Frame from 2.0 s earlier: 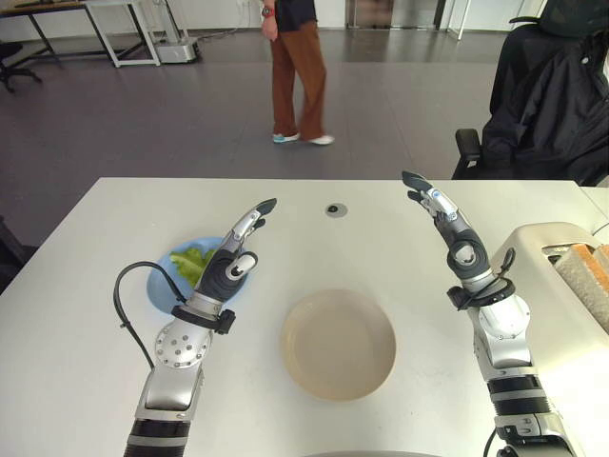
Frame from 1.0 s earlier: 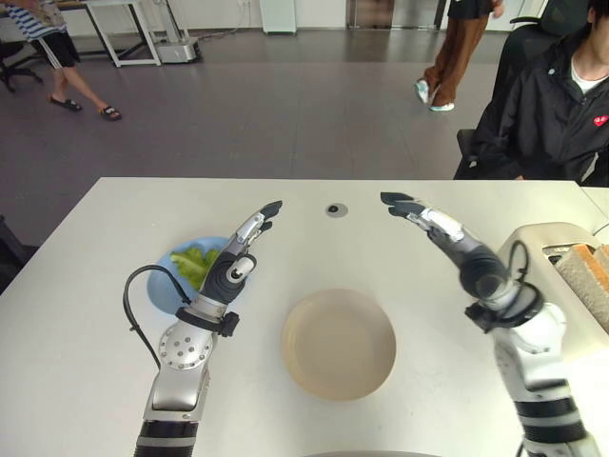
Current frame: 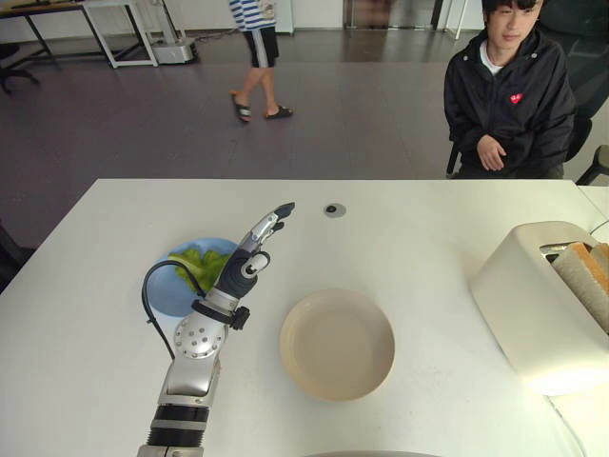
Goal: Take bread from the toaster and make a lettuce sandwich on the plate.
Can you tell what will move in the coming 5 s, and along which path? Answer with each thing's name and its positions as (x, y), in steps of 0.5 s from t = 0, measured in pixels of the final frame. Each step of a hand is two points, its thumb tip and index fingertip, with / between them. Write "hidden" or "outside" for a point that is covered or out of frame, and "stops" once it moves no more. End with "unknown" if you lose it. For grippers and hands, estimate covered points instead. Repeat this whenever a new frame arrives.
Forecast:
white bread slice: (603, 261) (601, 260) (602, 253) (554, 199) (419, 279) (338, 345) stops
green lettuce leaf: (204, 269) (204, 269) (204, 269) (204, 269) (204, 269) (204, 269) (205, 270) (201, 269) (219, 261) (256, 250) (339, 299)
left robot hand: (266, 255)/(294, 203) (263, 256)/(290, 203) (259, 258)/(285, 203) (250, 259)/(274, 199) (233, 273)/(240, 222) (223, 287)/(208, 240) (221, 295)/(205, 252) (213, 288)/(208, 261) (224, 272)/(225, 251) (249, 256)/(253, 233) (329, 310)/(337, 285)
right robot hand: outside outside outside (569, 159)/(555, 86) (436, 258)/(411, 212) (336, 315)/(310, 291) (340, 304)/(310, 282) (353, 302)/(317, 279) (374, 287)/(336, 261) (403, 262)/(362, 232) (409, 257)/(368, 225)

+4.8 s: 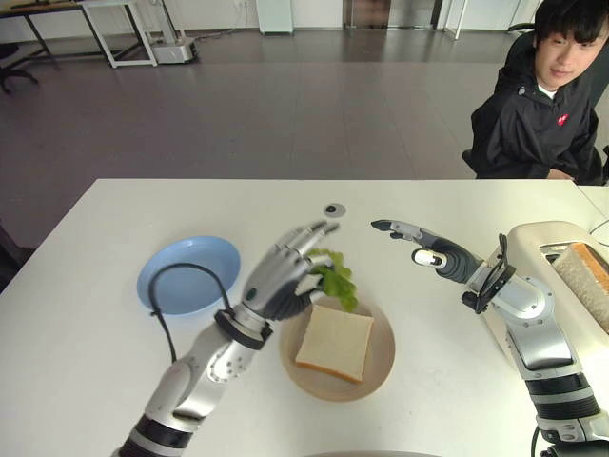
green lettuce leaf: (333, 278) (347, 329) (377, 332) (377, 332) (376, 333) (368, 334) (359, 334) (351, 334) stops
left robot hand: (324, 289)/(332, 263) (336, 342)/(344, 318) (346, 369)/(349, 297) (354, 365)/(359, 324) (358, 363)/(366, 337) (349, 356)/(360, 335) (340, 355)/(350, 328) (336, 361)/(343, 322) (331, 345)/(332, 294) (326, 320)/(321, 260) (322, 322)/(320, 254)
right robot hand: (412, 255)/(371, 224) (405, 260)/(364, 228) (404, 264)/(363, 230) (404, 267)/(361, 233) (401, 271)/(358, 236) (399, 273)/(356, 239) (398, 274)/(355, 240) (398, 275)/(354, 241) (486, 266)/(456, 220) (601, 260)/(593, 202) (586, 288)/(599, 245)

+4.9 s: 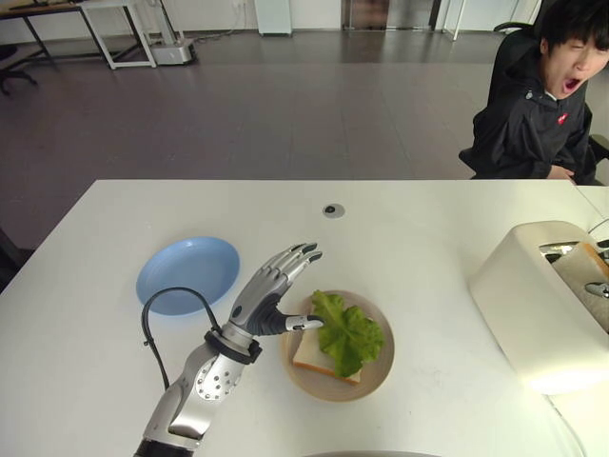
white bread slice: (333, 344) (333, 344) (333, 344) (333, 344) (333, 344) (335, 343) (338, 343) (341, 334) (338, 311) (340, 312) (339, 280)
white bread slice: (587, 282) (590, 248) (553, 243) (457, 283) (361, 322) (344, 333) (346, 337) (346, 332) (342, 308) (344, 308) (342, 277)
green lettuce leaf: (348, 334) (348, 334) (348, 334) (349, 335) (349, 335) (351, 333) (354, 331) (356, 326) (354, 302) (355, 303) (352, 272)
beige plate: (338, 345) (338, 345) (338, 345) (338, 345) (338, 345) (339, 344) (341, 343) (343, 335) (343, 311) (344, 312) (342, 280)
left robot hand: (324, 323)/(322, 254) (316, 320)/(312, 252) (310, 323)/(306, 252) (308, 332)/(306, 257) (306, 341)/(306, 261) (313, 380)/(325, 301) (323, 426)/(348, 349) (326, 408)/(345, 347) (335, 355)/(351, 291) (293, 387)/(306, 364) (301, 329)/(308, 290)
right robot hand: (586, 288)/(599, 245) outside outside outside (340, 305)/(322, 284) (341, 308)/(324, 287) (342, 313)/(327, 291) (369, 235)/(331, 215) (432, 347)/(403, 301) (401, 388)/(389, 368) (407, 318)/(387, 288)

